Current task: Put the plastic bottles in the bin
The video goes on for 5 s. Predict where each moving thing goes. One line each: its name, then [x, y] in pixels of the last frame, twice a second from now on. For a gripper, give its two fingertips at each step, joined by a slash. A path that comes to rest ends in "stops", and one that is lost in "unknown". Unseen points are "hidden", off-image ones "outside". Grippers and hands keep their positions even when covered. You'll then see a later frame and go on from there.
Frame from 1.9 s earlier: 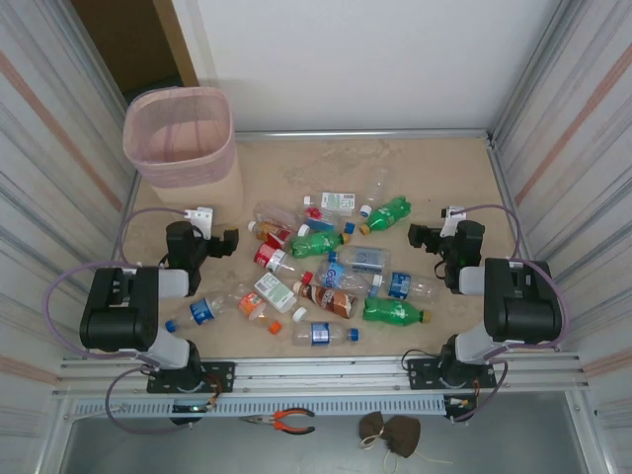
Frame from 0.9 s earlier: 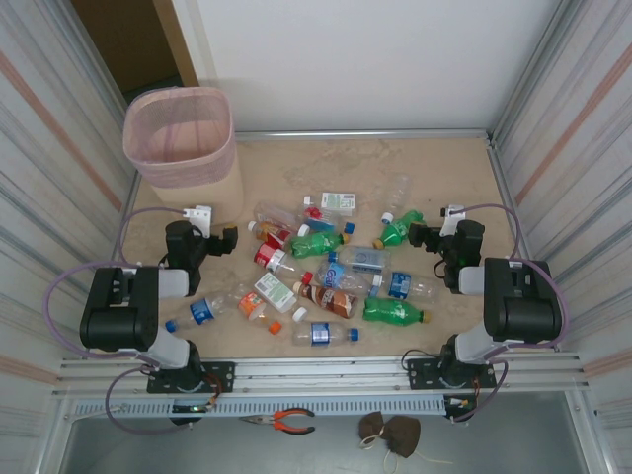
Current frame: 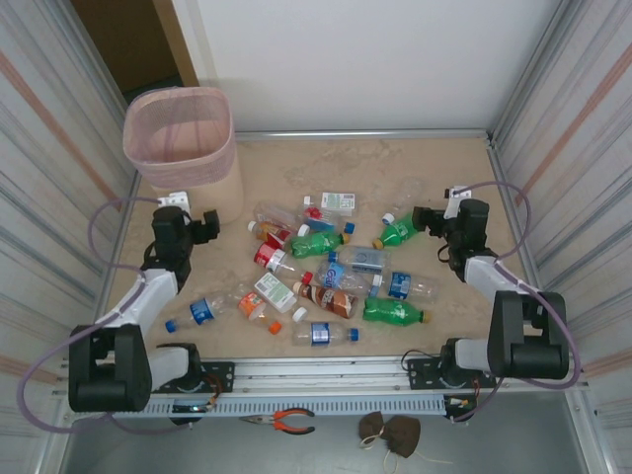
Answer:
clear bottle with blue label and blue cap: [199, 312] [199, 312] [199, 312] [199, 312] [199, 312] [198, 309] [192, 298] [179, 269] [164, 216] [149, 135] hidden
robot's left gripper: [174, 218]/[209, 214] [168, 251]/[196, 227] [191, 286]/[205, 251] [206, 317]/[207, 281] [207, 325]/[204, 291] [208, 322]/[206, 296] [204, 311]/[203, 291] [193, 288]/[191, 268] [163, 223]/[167, 206] [152, 136]/[167, 126] [178, 103]/[196, 99]
robot's right gripper: [420, 208]/[453, 209] [416, 214]/[450, 215] [412, 216]/[446, 215] [412, 218]/[446, 217] [411, 219]/[445, 217] [411, 220]/[446, 217] [412, 219]/[446, 217] [412, 219]/[446, 217] [411, 219]/[445, 216] [411, 210]/[446, 207] [412, 210]/[447, 206]

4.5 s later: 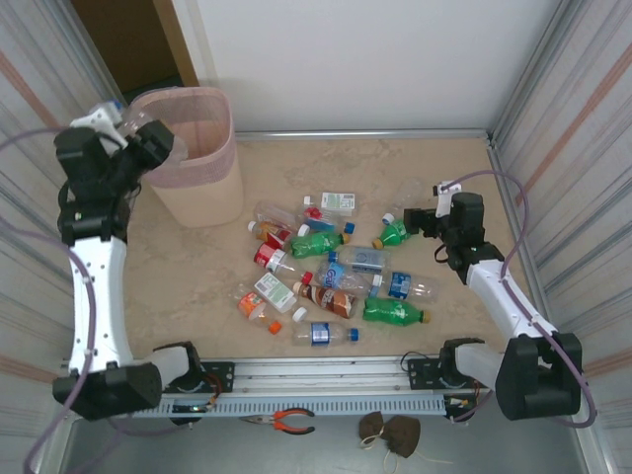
clear unlabeled bottle with white cap: [405, 199] [405, 199] [405, 199] [405, 199] [405, 199] [405, 199] [405, 199] [405, 199] [406, 193] [408, 184] [395, 174]
green bottle with yellow cap: [400, 229] [400, 229] [400, 229] [400, 229] [400, 229] [400, 229] [400, 229] [400, 229] [403, 234] [408, 241] [407, 238]
bin with pink liner: [185, 156] [185, 156] [185, 156] [185, 156] [186, 167] stops
robot's left gripper: [151, 137]/[167, 127] [178, 103]/[196, 98] [194, 146]/[210, 144] [203, 174]/[220, 174] [204, 186]/[222, 186] [202, 187]/[226, 187] [193, 165]/[218, 165] [182, 145]/[211, 147] [184, 152]/[215, 156] [183, 159]/[210, 159] [203, 160]/[225, 161]
robot's right gripper: [411, 210]/[446, 207] [412, 210]/[447, 206] [411, 211]/[447, 206] [408, 212]/[444, 206] [414, 206]/[449, 210] [406, 198]/[439, 208] [405, 182]/[433, 195] [397, 185]/[421, 199] [400, 189]/[418, 200] [404, 174]/[420, 185] [390, 140]/[408, 147]

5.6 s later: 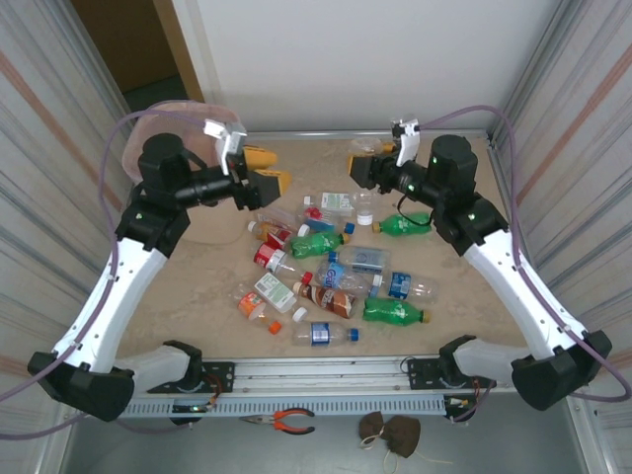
clear unlabeled bottle with white cap: [364, 178] [348, 181] [330, 197] [324, 199] [322, 195] [293, 160] [226, 127] [196, 130] [192, 158] hidden hidden
green bottle with yellow cap: [404, 224] [402, 220] [403, 230] [406, 240] [406, 237] [403, 227] [403, 225] [404, 229] [405, 235] [406, 238] [404, 231]
robot's left gripper: [277, 159]/[289, 178] [310, 177]/[317, 208] [332, 197]/[332, 232] [335, 205]/[332, 231] [332, 202]/[332, 227] [291, 158]/[304, 177] [221, 129]/[240, 138] [186, 130]/[206, 132] [186, 163]/[205, 164] [191, 194]/[211, 193] [191, 188]/[214, 187]
robot's right gripper: [349, 157]/[366, 150] [333, 168]/[343, 149] [315, 193]/[321, 169] [310, 201]/[315, 175] [317, 207]/[331, 164] [355, 188]/[386, 152] [361, 189]/[397, 161] [366, 189]/[403, 163] [363, 188]/[400, 164] [363, 188]/[400, 165] [373, 182]/[409, 174]

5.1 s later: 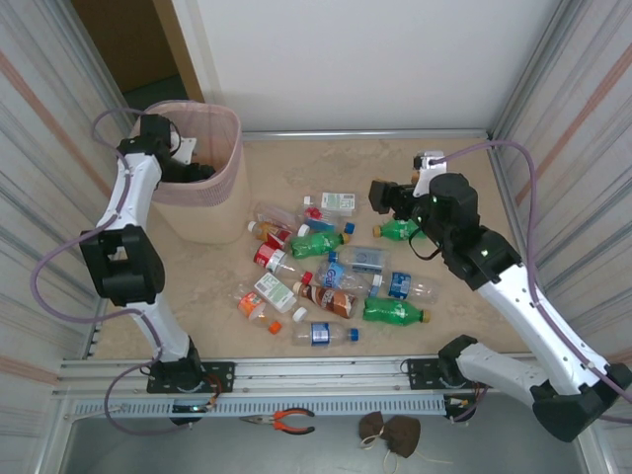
green bottle with yellow cap: [404, 229] [405, 233] [405, 236] [405, 232] [405, 233] [405, 232] [407, 222] [400, 205] [374, 194] [352, 186] [342, 190]
robot's left gripper: [191, 185]/[214, 185] [195, 181]/[217, 181] [195, 182]/[217, 182] [195, 182]/[217, 182] [195, 182]/[217, 182] [186, 167]/[210, 167] [184, 149]/[209, 148] [194, 144]/[220, 146] [254, 133]/[275, 145] [297, 159]/[310, 184] [325, 187]/[325, 219]
robot's right gripper: [378, 181]/[412, 179] [405, 196]/[428, 221] [416, 213]/[427, 245] [412, 219]/[420, 248] [414, 224]/[419, 245] [415, 226]/[420, 245] [417, 215]/[424, 233] [406, 181]/[420, 196] [362, 168]/[380, 174] [344, 172]/[359, 167] [325, 196]/[336, 177]

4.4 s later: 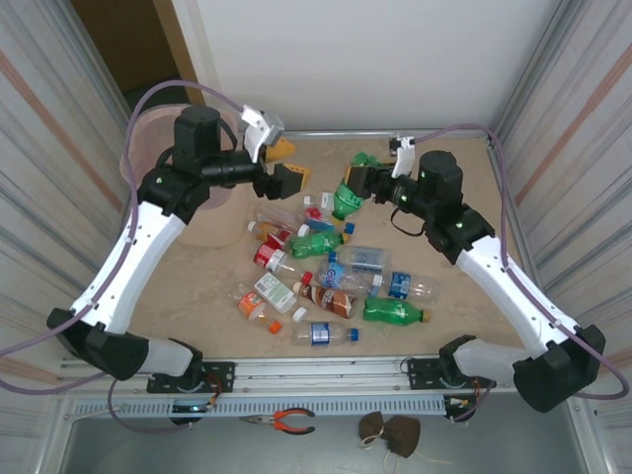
green bottle with yellow cap: [354, 185] [344, 189] [334, 193] [325, 195] [316, 186] [307, 177] [232, 127] [176, 125] [172, 142] [178, 160] hidden
robot's left gripper: [295, 150]/[309, 174] [318, 181]/[321, 212] [332, 200]/[330, 232] [332, 203]/[329, 232] [331, 206]/[329, 229] [316, 190]/[322, 212] [228, 129]/[248, 141] [162, 129]/[185, 133] [160, 163]/[181, 165] [167, 184]/[187, 185] [168, 183]/[192, 185]
robot's right gripper: [348, 169]/[364, 166] [328, 194]/[340, 176] [321, 195]/[330, 172] [317, 195]/[325, 172] [316, 196]/[324, 173] [324, 189]/[342, 158] [334, 178]/[359, 151] [336, 182]/[361, 155] [335, 183]/[360, 157] [331, 181]/[357, 157] [337, 184]/[365, 172]

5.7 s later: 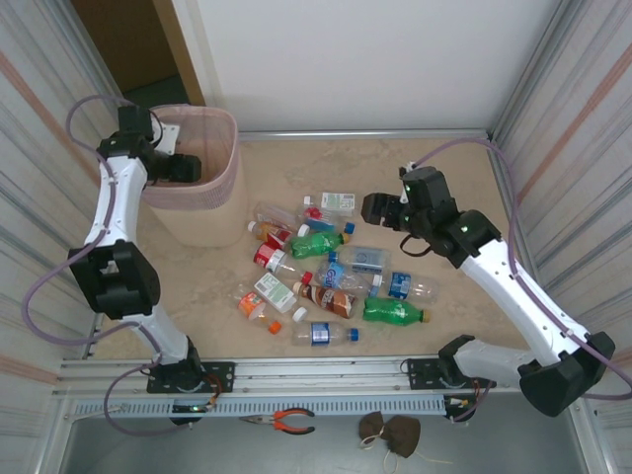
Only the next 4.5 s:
clear bottle with blue label and white cap: [407, 286] [407, 286] [407, 286] [407, 286] [407, 283] [405, 269] [401, 239] [397, 209] [382, 192] [351, 196]
robot's left gripper: [171, 171]/[197, 172] [175, 146]/[200, 147] [187, 140]/[210, 144] [189, 145]/[212, 150] [189, 146]/[212, 151] [190, 146]/[212, 151] [194, 142]/[214, 148] [226, 143]/[242, 154] [287, 165]/[295, 192] [331, 190]/[331, 219]
robot's right gripper: [369, 205]/[399, 209] [412, 243]/[431, 271] [424, 267]/[428, 299] [421, 271]/[421, 301] [416, 270]/[418, 297] [415, 272]/[416, 293] [432, 255]/[434, 275] [420, 199]/[433, 210] [370, 178]/[383, 170] [339, 193]/[348, 175]

